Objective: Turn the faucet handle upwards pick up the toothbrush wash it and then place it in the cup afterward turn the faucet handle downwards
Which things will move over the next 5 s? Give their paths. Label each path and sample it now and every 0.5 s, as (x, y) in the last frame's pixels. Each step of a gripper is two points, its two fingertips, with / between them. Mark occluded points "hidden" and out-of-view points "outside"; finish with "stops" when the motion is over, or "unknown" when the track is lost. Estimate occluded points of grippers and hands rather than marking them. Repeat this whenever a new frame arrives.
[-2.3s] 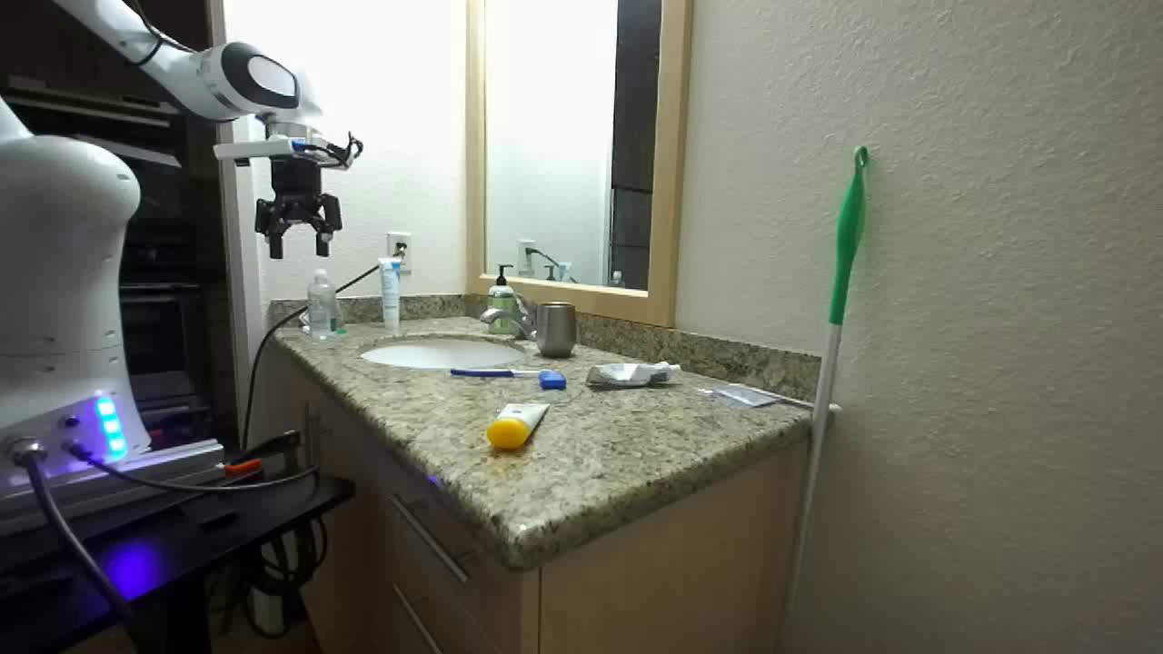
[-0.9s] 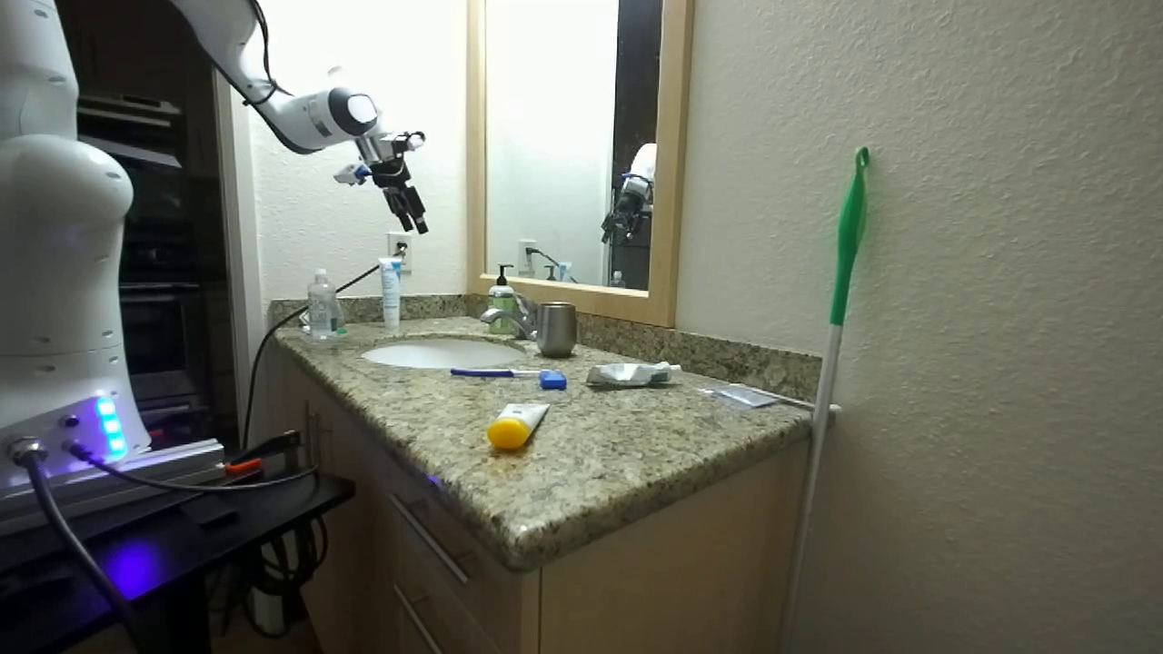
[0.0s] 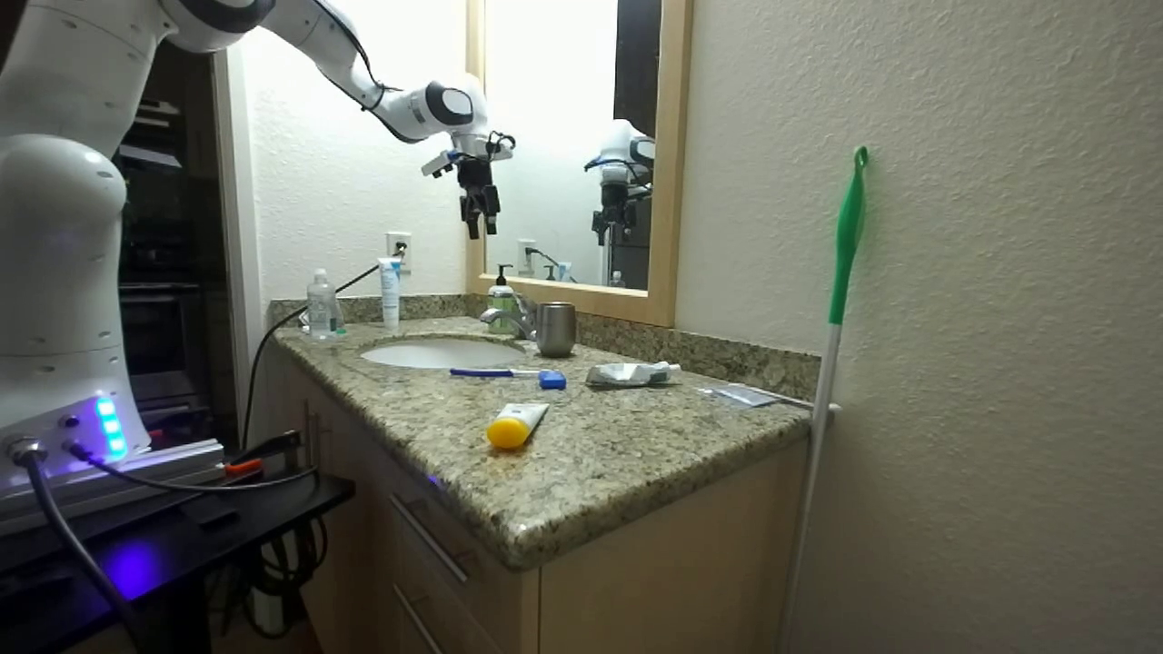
gripper: (493, 236)/(476, 240) (496, 243)/(480, 246) (501, 274)/(486, 276) (506, 286)/(493, 288) (508, 292)/(495, 293) (508, 294)/(497, 296) (504, 298)/(500, 298) (508, 290)/(505, 289) (509, 253)/(507, 251) (509, 228)/(503, 222) (524, 154)/(516, 152)

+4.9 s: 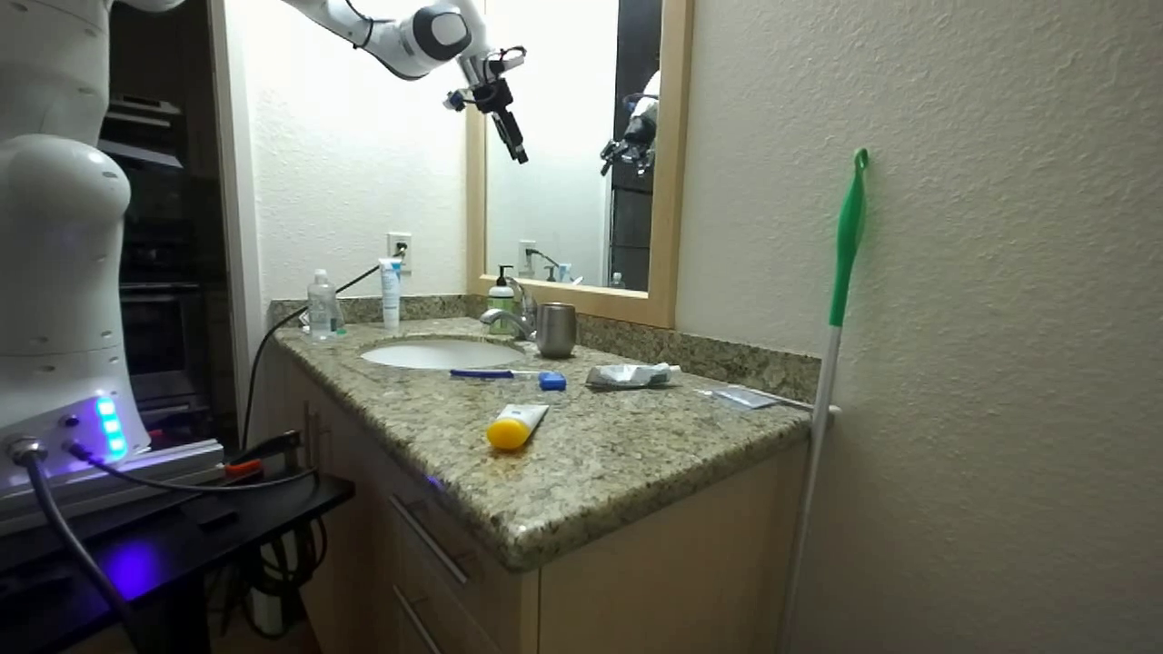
gripper: (524, 163)/(516, 160) (519, 147)/(520, 149) (506, 252)/(512, 254) (508, 273)/(513, 275) (510, 316)/(501, 311) (498, 329)/(485, 321) (450, 355)/(445, 345) (441, 363)/(440, 351) (455, 368)/(458, 354) (461, 382)/(469, 369) (462, 381)/(468, 372)

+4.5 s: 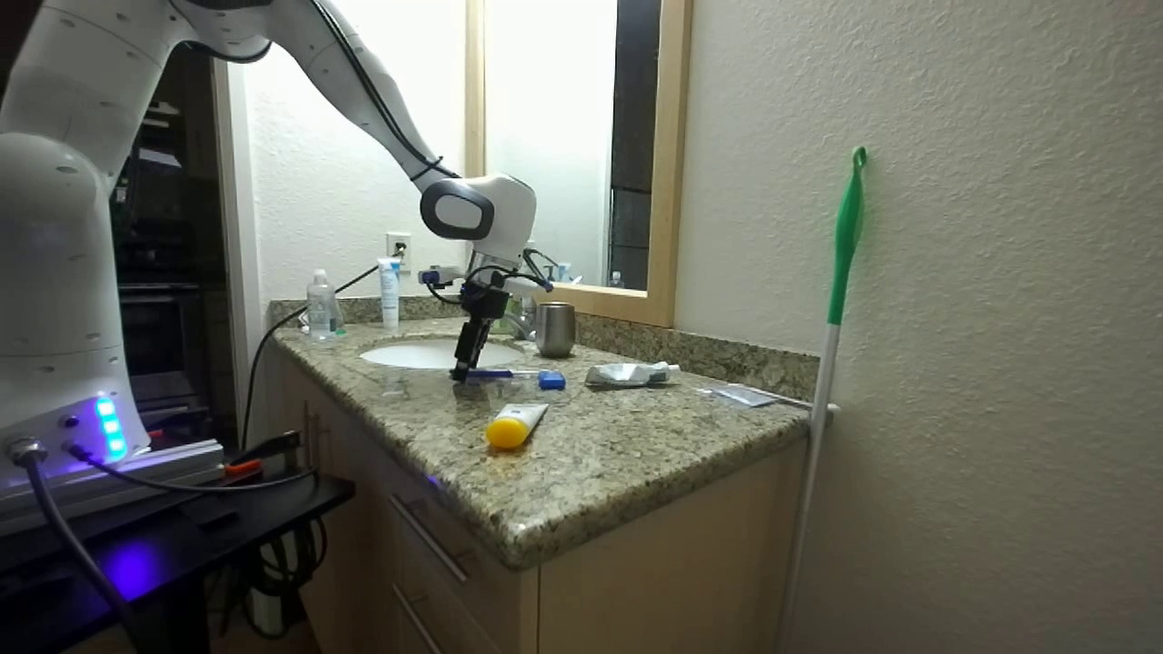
blue toothbrush: (498, 372) (498, 372) (489, 370) (468, 362) (414, 336) (414, 325) (413, 313) (417, 305) (434, 320) (445, 334) (452, 338)
gripper: (461, 381)/(469, 368) (462, 381)/(468, 372) (467, 378)/(468, 376) (436, 365)/(436, 364) (389, 333)/(387, 333) (396, 316)/(393, 316) (395, 298)/(391, 298) (402, 301)/(399, 301) (425, 319)/(422, 319) (430, 333)/(426, 333) (442, 342)/(439, 342)

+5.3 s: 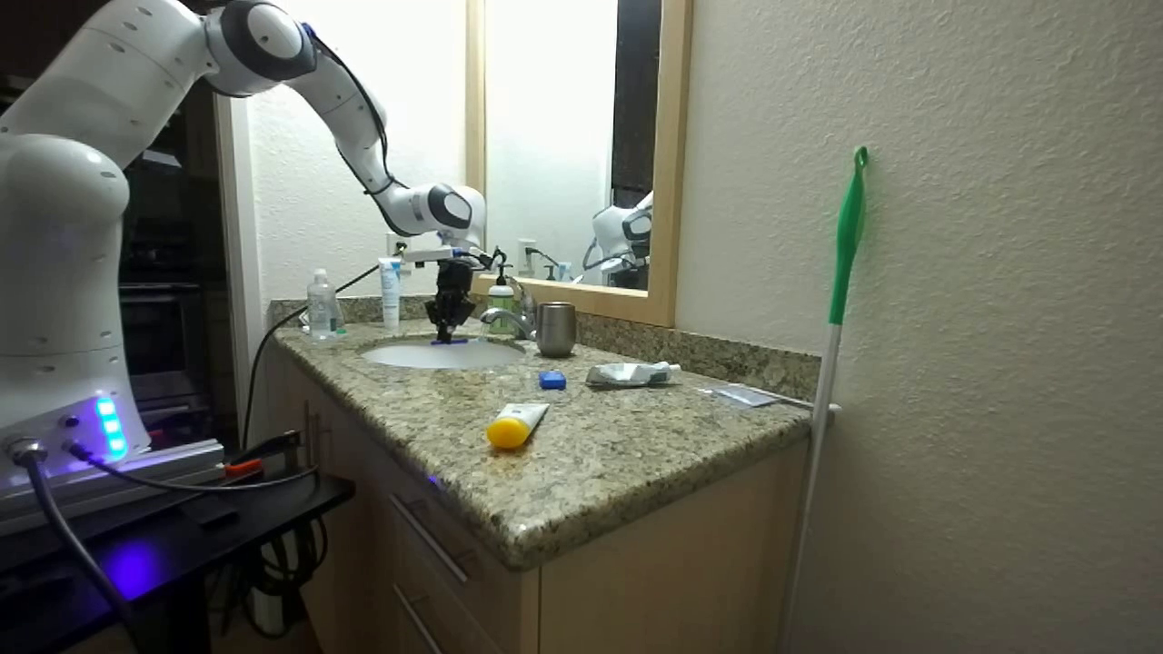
blue toothbrush: (456, 342) (457, 340) (454, 336) (457, 334) (467, 319) (452, 274) (470, 305) (492, 341) (483, 368) (451, 385) (451, 387)
gripper: (446, 345)/(442, 345) (446, 345)/(443, 345) (443, 339)/(440, 339) (443, 339)/(439, 340) (460, 322)/(457, 322) (432, 268)/(429, 268) (444, 300)/(441, 299) (472, 361)/(469, 360) (454, 389)/(452, 388) (422, 395)/(416, 390) (464, 387)/(448, 380)

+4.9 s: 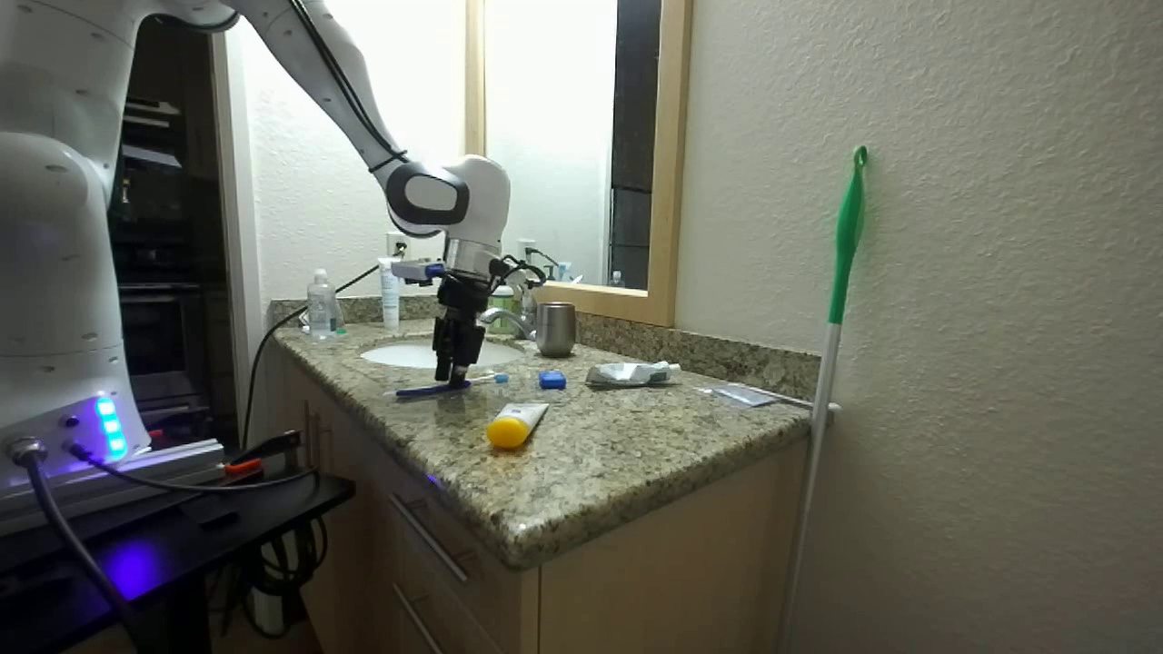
blue toothbrush: (451, 387) (451, 387) (451, 387) (452, 386) (454, 385) (456, 378) (458, 343) (435, 296) (423, 255) (442, 232) (509, 188)
gripper: (456, 389)/(442, 382) (480, 385)/(444, 378) (497, 389)/(458, 380) (494, 384)/(463, 378) (492, 381)/(481, 378) (493, 380)/(491, 380) (494, 331)/(493, 330) (480, 259)/(478, 259) (442, 248)/(440, 248) (460, 215)/(459, 215) (519, 160)/(517, 160)

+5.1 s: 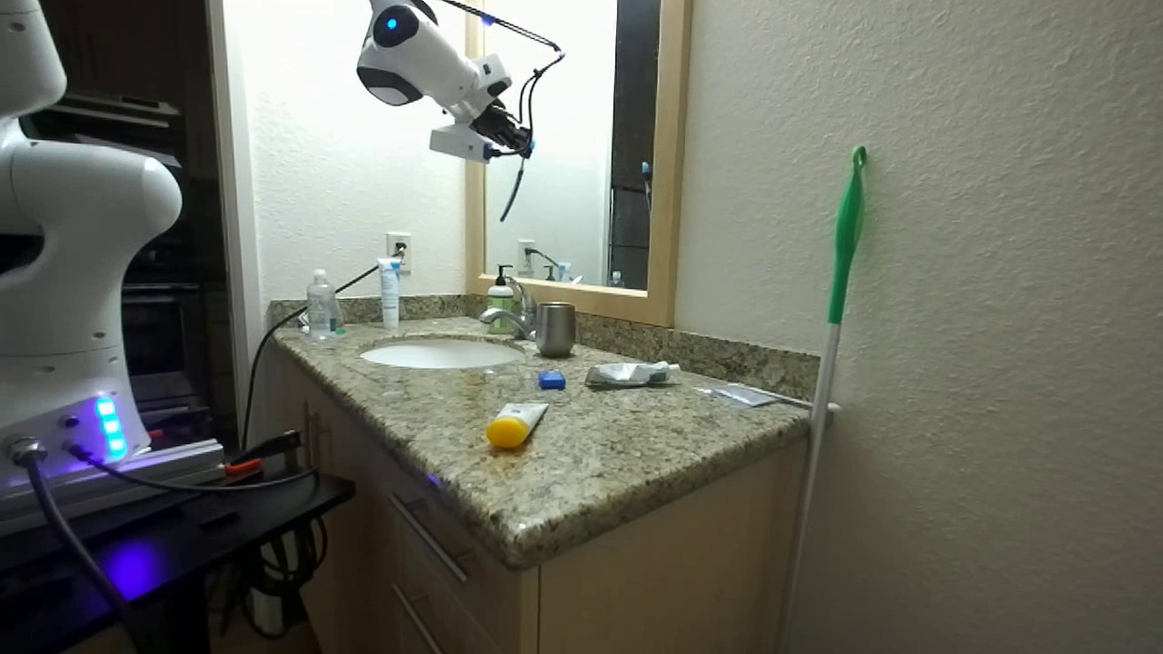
blue toothbrush: (518, 182) (541, 175) (565, 169) (576, 197) (572, 209) (560, 218) (545, 229) (541, 235) (539, 245) (536, 255) (537, 245)
gripper: (527, 157)/(525, 157) (537, 146)/(535, 146) (569, 143)/(567, 143) (587, 164)/(585, 164) (577, 188)/(576, 188) (556, 189)/(554, 189) (546, 200)/(544, 200) (546, 207)/(544, 207) (553, 219)/(551, 219) (540, 224)/(538, 224) (538, 204)/(535, 204)

